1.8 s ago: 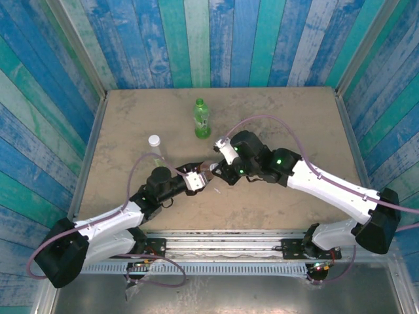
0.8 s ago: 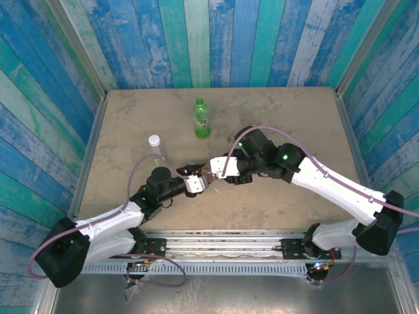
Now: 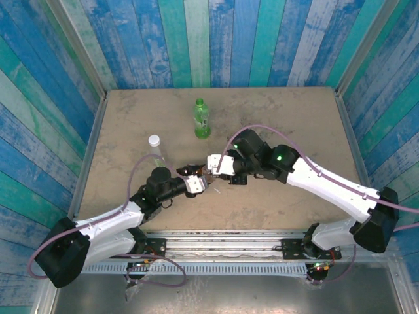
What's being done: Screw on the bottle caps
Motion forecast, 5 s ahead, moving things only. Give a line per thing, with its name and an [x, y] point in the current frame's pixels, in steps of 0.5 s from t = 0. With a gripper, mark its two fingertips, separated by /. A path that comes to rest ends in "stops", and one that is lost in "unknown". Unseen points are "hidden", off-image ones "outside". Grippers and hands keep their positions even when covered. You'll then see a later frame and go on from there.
amber tea bottle: [202, 173] [202, 173] [202, 173] [202, 173] [202, 173] [202, 173] [202, 173] [202, 173] [207, 172] [215, 166] [215, 166]
white bottle cap: hidden hidden [216, 172] [216, 173] hidden hidden [215, 172] [215, 172] [219, 168] [225, 158] [225, 158]
robot's left gripper: [208, 166]/[213, 180] [207, 166]/[212, 180] [207, 166]/[212, 180] [208, 166]/[213, 180] [208, 167]/[213, 180] [208, 166]/[212, 180] [206, 167]/[211, 181] [206, 167]/[211, 181] [210, 166]/[216, 179] [219, 160]/[225, 174] [220, 160]/[225, 174]
robot's right gripper: [218, 175]/[217, 168] [215, 173]/[220, 169] [219, 176]/[227, 164] [219, 179]/[218, 167] [218, 177]/[216, 170] [216, 175]/[218, 168] [214, 174]/[219, 170] [216, 171]/[222, 171] [220, 163]/[232, 151] [221, 163]/[230, 150] [219, 162]/[223, 156]

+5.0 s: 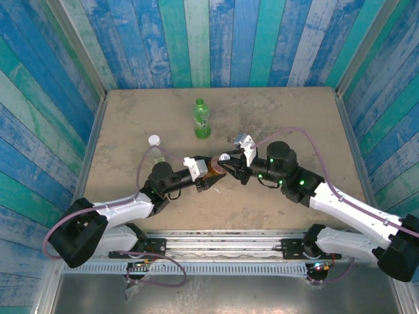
amber tea bottle: [215, 166] [226, 156] [246, 117] [253, 108] hidden hidden hidden [254, 107] stops
white bottle cap: [225, 158] [235, 143] [248, 101] hidden hidden hidden hidden [257, 90] stops
green bottle: [202, 120] [202, 120] [202, 120] [202, 120] [202, 120] [202, 120] [202, 120] [201, 121] [209, 130] [225, 159] [225, 161]
robot's left gripper: [220, 160]/[225, 174] [202, 158]/[216, 178] [185, 153]/[204, 167] [186, 153]/[205, 166] [187, 150]/[206, 162] [185, 149]/[205, 161] [184, 151]/[204, 163] [185, 151]/[205, 163] [187, 151]/[207, 163] [206, 150]/[222, 165] [216, 152]/[232, 170]
robot's right gripper: [219, 162]/[223, 156] [229, 146]/[235, 141] [244, 105]/[251, 102] [252, 93]/[258, 91] [248, 97]/[264, 91] [209, 105]/[224, 94] [193, 106]/[205, 97] [195, 104]/[199, 100] [202, 113]/[206, 109] [217, 144]/[222, 139] [219, 151]/[223, 146]

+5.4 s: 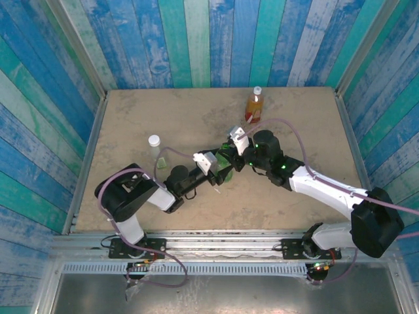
green bottle: [225, 164] [226, 166] [228, 168] [227, 171] stops
robot's left gripper: [220, 151]/[233, 165] [222, 152]/[232, 164] [226, 156]/[234, 168] [226, 159]/[232, 173] stops
robot's right gripper: [219, 151]/[223, 146] [218, 153]/[225, 146] [233, 150]/[253, 135] [261, 159]/[282, 156] [266, 167]/[281, 167] [269, 167]/[278, 167] [270, 169]/[277, 169] [268, 165]/[275, 164] [252, 156]/[259, 153] [235, 151]/[241, 147] [226, 160]/[231, 155]

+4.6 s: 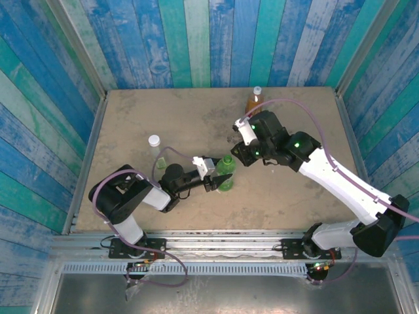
robot's right gripper: [232, 152]/[239, 148] [226, 160]/[231, 156] [224, 160]/[230, 155] [224, 160]/[229, 155] [224, 160]/[229, 154] [222, 162]/[235, 150] [226, 154]/[229, 151] [226, 154]/[228, 153] [224, 156]/[230, 151] [228, 153]/[232, 150] [226, 155]/[229, 153]

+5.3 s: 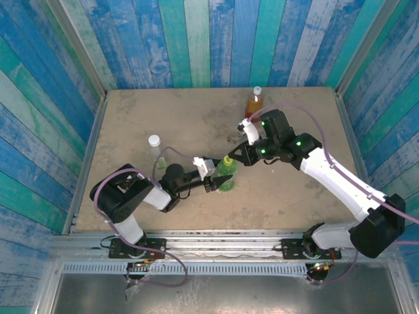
green bottle: [227, 174] [227, 173] [227, 173] [227, 173] [227, 173] [227, 173] [227, 174] [227, 174] [227, 174] [216, 170] [209, 173]
yellow-green bottle cap: [228, 160] [227, 158] [227, 159] [227, 158] [227, 158] [227, 158] [228, 159] [228, 160] [227, 159] [223, 159] [222, 170]
robot's left gripper: [226, 162]/[231, 175] [226, 162]/[231, 175] [225, 162]/[231, 175] [226, 162]/[231, 175] [225, 162]/[231, 174] [225, 162]/[231, 174] [225, 161]/[231, 174] [227, 164]/[232, 176] [225, 162]/[231, 174] [216, 160]/[223, 173] [212, 166]/[218, 180]
robot's right gripper: [229, 157]/[230, 156] [231, 162]/[236, 160] [227, 156]/[229, 155] [233, 162]/[236, 160] [228, 152]/[230, 151] [231, 164]/[233, 163] [225, 152]/[228, 151] [229, 159]/[231, 158] [231, 166]/[236, 162] [238, 184]/[240, 165] [228, 179]/[225, 162]

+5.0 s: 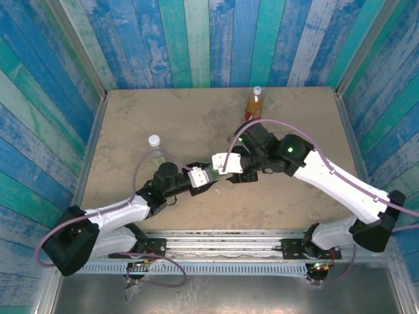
green bottle: [209, 173] [209, 176] [208, 173] [208, 167] [210, 165] [211, 167] [211, 167] [211, 166] [212, 164] [217, 166] [224, 169]
robot's left gripper: [212, 166]/[218, 180] [213, 168]/[218, 183] [212, 168]/[217, 182] [210, 159]/[217, 172] [213, 159]/[218, 174] [215, 159]/[220, 174] [215, 159]/[220, 174] [215, 159]/[220, 174] [215, 158]/[220, 173] [217, 152]/[223, 167] [223, 156]/[227, 172]
robot's right gripper: [227, 179]/[225, 162] [224, 179]/[221, 166] [221, 175]/[220, 168] [212, 165]/[221, 160] [228, 174]/[230, 154] [227, 171]/[223, 159] [227, 169]/[223, 160] [227, 169]/[224, 161] [224, 168]/[224, 160] [222, 161]/[230, 155] [239, 168]/[243, 150]

